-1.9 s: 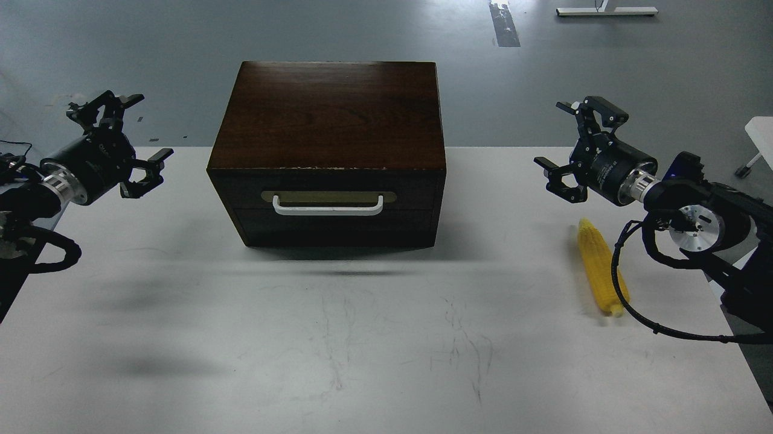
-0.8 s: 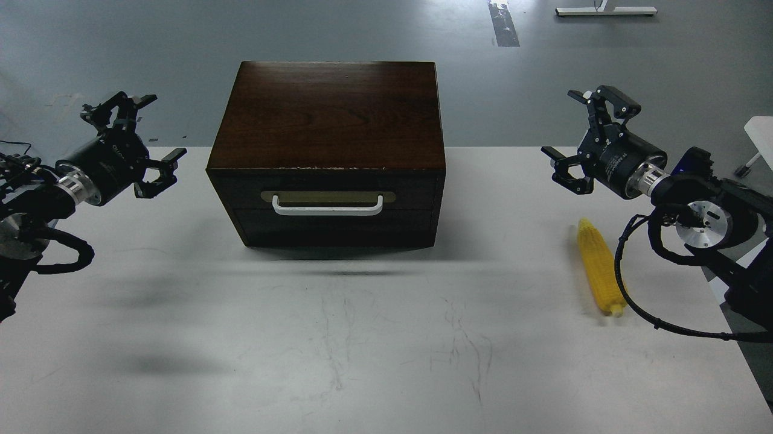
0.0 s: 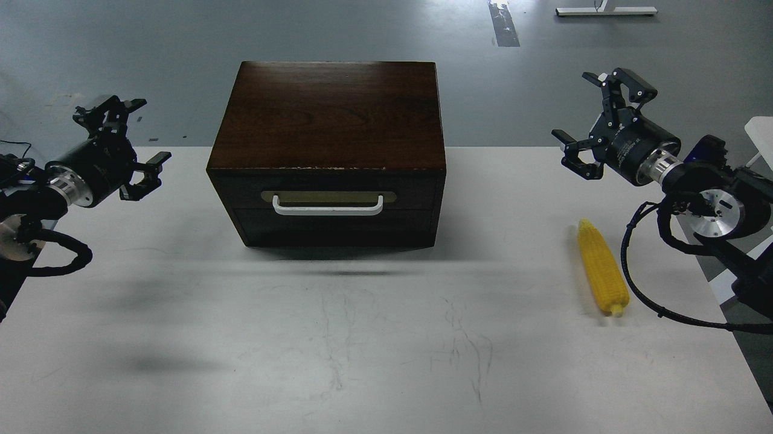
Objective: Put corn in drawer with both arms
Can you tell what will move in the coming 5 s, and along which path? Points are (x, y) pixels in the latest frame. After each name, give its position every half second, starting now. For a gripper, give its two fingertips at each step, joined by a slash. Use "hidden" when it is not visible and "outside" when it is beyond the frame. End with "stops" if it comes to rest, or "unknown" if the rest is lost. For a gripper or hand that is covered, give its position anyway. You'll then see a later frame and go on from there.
robot's left gripper: (135, 99)/(163, 147) (48, 18)/(73, 72) outside (336, 191)/(318, 122) (343, 243)/(332, 184) (366, 232)/(350, 175) (371, 237)/(353, 182) (355, 242)/(333, 191) (349, 237)/(324, 189) (350, 248)/(326, 200) (353, 243)/(329, 195)
robot's right gripper: (586, 75)/(556, 127) (591, 78)/(561, 129) (603, 80)/(573, 131) (613, 82)/(583, 133) (617, 86)/(587, 137) (618, 88)/(588, 138) (620, 89)/(590, 139) (623, 93)/(593, 143) (626, 98)/(596, 147) (621, 101)/(592, 150) (623, 104)/(594, 152)

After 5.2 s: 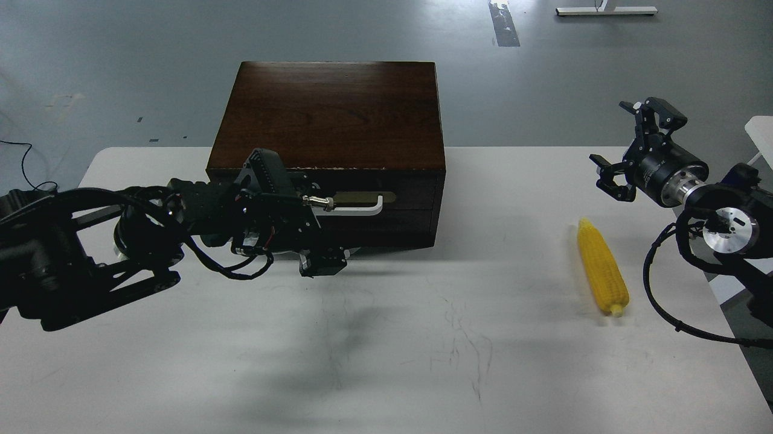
wooden drawer with white handle: (327, 193) (327, 193) (327, 197) (329, 202) (329, 208) (324, 219) (318, 223) (316, 223) (321, 223) stops
robot's left gripper: (352, 244)/(329, 196) (354, 250)/(331, 202) (363, 274)/(346, 224) (362, 292)/(349, 241) (362, 305)/(350, 252) (348, 327)/(339, 272) (342, 331)/(333, 276) (323, 320)/(311, 266) (333, 322)/(321, 267) (334, 326)/(322, 269) (341, 332)/(332, 272)

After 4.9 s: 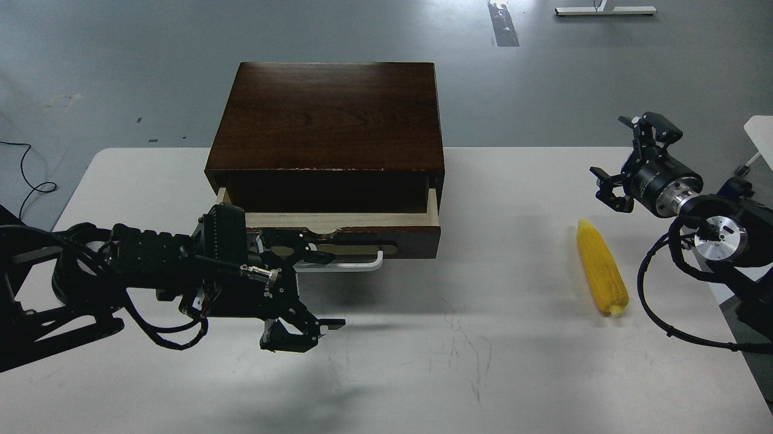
yellow corn cob: (603, 268) (603, 268) (603, 268) (603, 268) (603, 268) (603, 268) (603, 268) (610, 269) (599, 253) (562, 83) (397, 78)
robot's left gripper: (342, 324)/(332, 265) (344, 324)/(334, 264) (348, 317)/(338, 255) (370, 296)/(361, 228) outside (110, 30)/(127, 87) (100, 46)/(119, 101) (95, 52)/(113, 107) (93, 50)/(112, 105) (90, 50)/(109, 105) (86, 49)/(106, 104)
robot's right gripper: (623, 120)/(595, 165) (623, 120)/(595, 166) (619, 120)/(592, 166) (618, 117)/(591, 163) (622, 118)/(600, 166) (602, 136)/(621, 164) (593, 247)/(627, 249) (581, 255)/(609, 254) (582, 257)/(587, 257) (537, 96)/(541, 94) (390, 100)/(392, 92)

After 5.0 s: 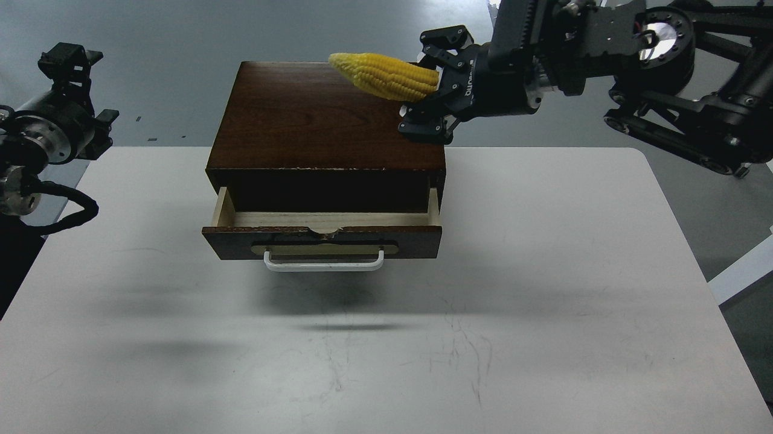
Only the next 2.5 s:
yellow corn cob: (391, 78) (350, 149) (345, 165) (349, 192) (350, 205) (348, 214)
robot's left gripper: (86, 49)/(105, 104) (80, 51)/(100, 105) (74, 52)/(94, 106) (63, 52)/(84, 106) (59, 42)/(82, 98) (80, 35)/(104, 92)
robot's right gripper: (386, 105)/(388, 97) (350, 170)/(351, 157) (348, 199)/(352, 158) (346, 216)/(350, 157) (301, 97)/(332, 50) outside/(526, 6)

